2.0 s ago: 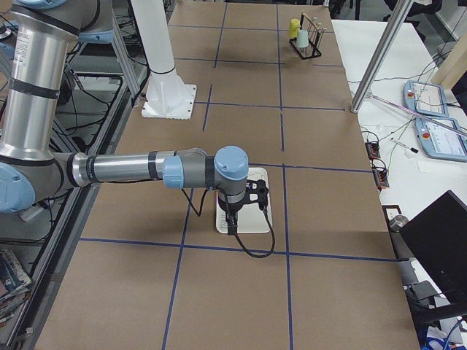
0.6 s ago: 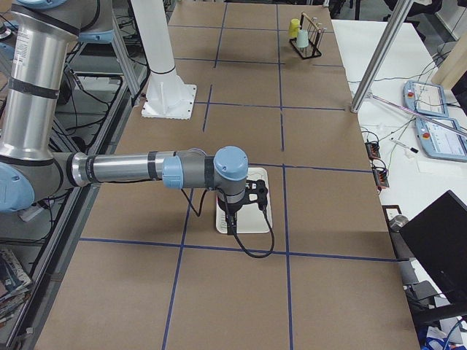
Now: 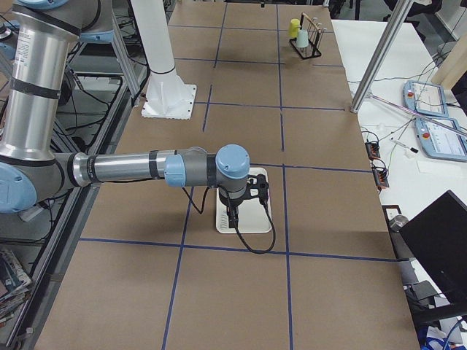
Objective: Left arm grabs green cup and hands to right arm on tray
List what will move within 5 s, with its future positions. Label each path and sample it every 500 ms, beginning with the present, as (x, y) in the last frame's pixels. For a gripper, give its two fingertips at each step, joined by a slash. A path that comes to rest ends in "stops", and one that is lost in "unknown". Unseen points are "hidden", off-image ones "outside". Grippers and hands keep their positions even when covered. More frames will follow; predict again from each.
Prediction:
pale green cup: (302, 39) (302, 39) (302, 39) (302, 39) (302, 39) (302, 39) (302, 39) (302, 39) (303, 36) (304, 32) (305, 29)
robot's left gripper: (265, 5)/(261, 10) (278, 11)/(276, 16) (287, 19)/(286, 26) (299, 23)/(298, 31) (302, 26)/(302, 34) (303, 30)/(303, 38) (303, 32)/(303, 40) (303, 34)/(302, 42) (302, 36)/(301, 43) (301, 38)/(300, 44) (303, 31)/(302, 36)

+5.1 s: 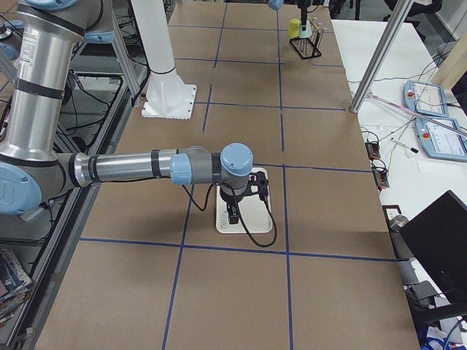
pale green cup: (305, 28) (302, 21) (297, 19) (292, 27) (286, 35) (280, 43) (270, 48) (263, 50) (256, 51) (244, 51) (233, 50)
robot's left gripper: (303, 29)/(302, 34) (301, 21)/(300, 25) (294, 17)/(295, 22) (285, 29)/(287, 31) (284, 36)/(287, 34) (275, 46)/(279, 42) (267, 52)/(271, 47) (262, 57)/(267, 50) (251, 56)/(256, 47) (236, 55)/(241, 44) (228, 55)/(233, 44)
robot's right gripper: (229, 196)/(232, 219) (229, 195)/(232, 219) (230, 181)/(234, 204) (239, 154)/(246, 177) (250, 131)/(260, 151) (258, 111)/(267, 130) (268, 84)/(271, 105) (265, 68)/(266, 89) (253, 56)/(250, 77) (240, 45)/(234, 64) (231, 40)/(225, 58)

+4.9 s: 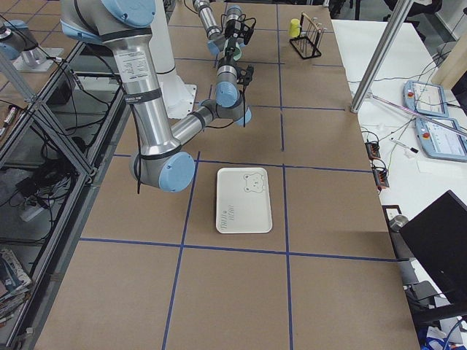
pale green cup: (233, 50) (227, 51) (224, 51) (222, 50) (220, 50) (220, 50) (220, 50) (221, 50) (222, 53) (223, 62) (243, 89)
robot's left gripper: (228, 55)/(233, 44) (223, 56)/(228, 45) (218, 57)/(223, 45) (216, 57)/(221, 46) (217, 57)/(222, 46) (217, 57)/(222, 46) (217, 58)/(222, 46) (217, 58)/(223, 45) (217, 58)/(225, 42) (222, 56)/(230, 39) (236, 63)/(243, 48)
robot's right gripper: (231, 40)/(226, 59) (229, 37)/(224, 55) (231, 36)/(226, 54) (230, 36)/(224, 53) (226, 37)/(222, 50) (224, 40)/(223, 47) (223, 41)/(222, 46) (224, 43)/(223, 47) (224, 48)/(224, 48) (225, 58)/(225, 58) (242, 83)/(241, 83)

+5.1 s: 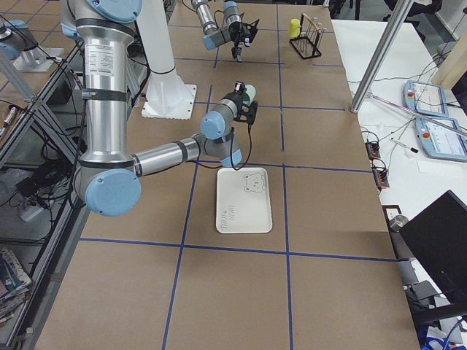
pale green cup: (246, 94) (259, 126) (258, 156) (255, 184) (253, 189) (252, 190) (250, 191) (249, 192) stops
robot's left gripper: (239, 63)/(246, 49) (249, 67)/(254, 60) (256, 61)/(261, 63) (260, 55)/(265, 61) (262, 52)/(266, 59) (262, 50)/(265, 58) (262, 50)/(265, 57) (262, 50)/(265, 57) (261, 50)/(265, 57) (261, 49)/(264, 57) (267, 31)/(266, 41)
robot's right gripper: (244, 88)/(244, 89) (260, 120)/(260, 121) (263, 149)/(263, 149) (257, 176)/(257, 177) (250, 178)/(250, 179) (249, 178)/(249, 178) (248, 181)/(248, 181) (246, 182)/(246, 182) (245, 180)/(246, 184) (251, 161)/(254, 176) (261, 156)/(263, 175)

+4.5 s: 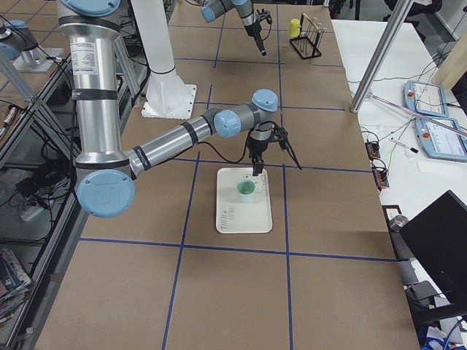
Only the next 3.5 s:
robot's left gripper: (262, 49)/(264, 57) (267, 30)/(266, 41) (271, 3)/(267, 11) outside/(257, 0) outside/(250, 1) stops
robot's right gripper: (251, 160)/(255, 175) (261, 156)/(263, 175) (259, 176)/(262, 197) (251, 183)/(253, 206) (246, 190)/(247, 213) (241, 196)/(244, 219) stops

